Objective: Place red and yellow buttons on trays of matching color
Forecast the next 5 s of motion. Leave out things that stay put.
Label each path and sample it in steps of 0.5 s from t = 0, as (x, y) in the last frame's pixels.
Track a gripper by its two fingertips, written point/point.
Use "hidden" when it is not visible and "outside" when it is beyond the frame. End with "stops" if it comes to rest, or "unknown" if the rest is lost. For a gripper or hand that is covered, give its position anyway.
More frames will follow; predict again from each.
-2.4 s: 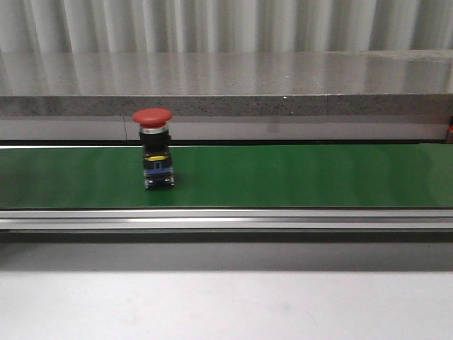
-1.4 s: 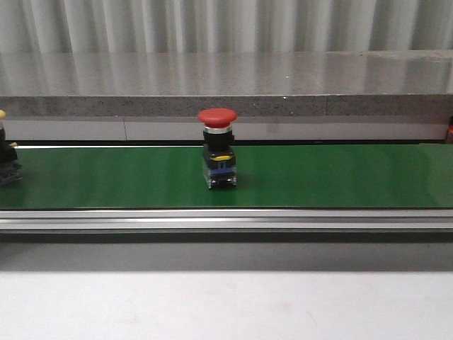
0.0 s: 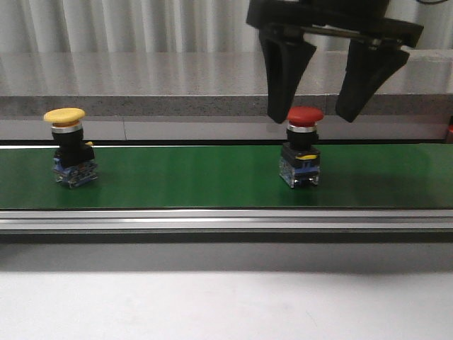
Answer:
red push button: (302, 147) (326, 146) (444, 60) hidden hidden hidden hidden hidden hidden hidden hidden
yellow push button: (71, 148) (98, 148) (130, 147) (162, 147) (193, 147) (221, 147) (250, 147) (281, 147) (312, 146) (343, 146) (362, 146)
right gripper: (278, 121)/(346, 120) (307, 135)/(344, 135) (430, 44)/(452, 46) outside outside outside outside outside outside outside (361, 127)/(395, 120)

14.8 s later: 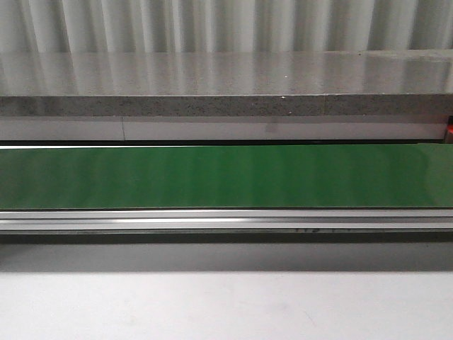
red push button: hidden hidden hidden (8, 151) (35, 151) (63, 150) (91, 150) (122, 150) (153, 150) (184, 150) (215, 150)
yellow push button: hidden hidden hidden hidden hidden hidden hidden hidden (0, 150) (10, 145) (32, 144)

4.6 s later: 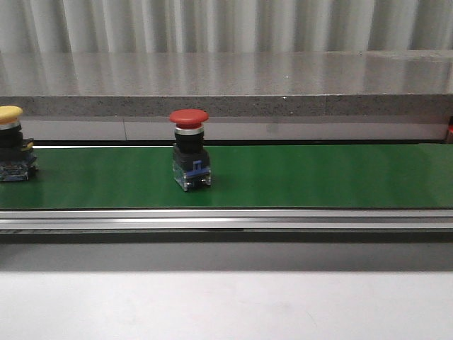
red push button: (190, 150) (221, 149) (251, 149) (281, 149) (303, 139) (325, 129) hidden hidden hidden hidden hidden
yellow push button: (12, 144) (38, 144) (65, 143) (93, 143) (122, 143) (151, 142) (180, 142) (209, 142) (240, 142) (271, 141) (301, 141)
right gripper: outside outside outside (313, 90)/(383, 89) (311, 104)/(364, 103) (309, 119)/(345, 118) outside outside outside outside outside

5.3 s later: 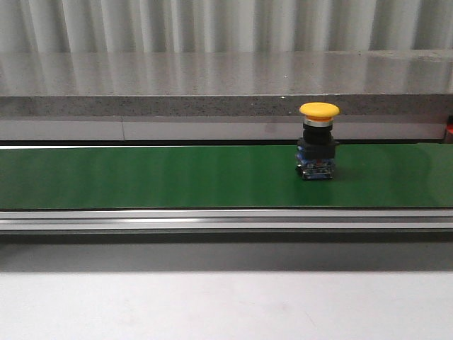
yellow push button: (318, 141) (346, 141) (378, 141) (409, 140) (428, 140) hidden hidden hidden hidden hidden hidden
right gripper: outside outside outside outside (440, 80)/(452, 80) (447, 96)/(452, 96) (452, 110)/(452, 110) outside outside outside outside

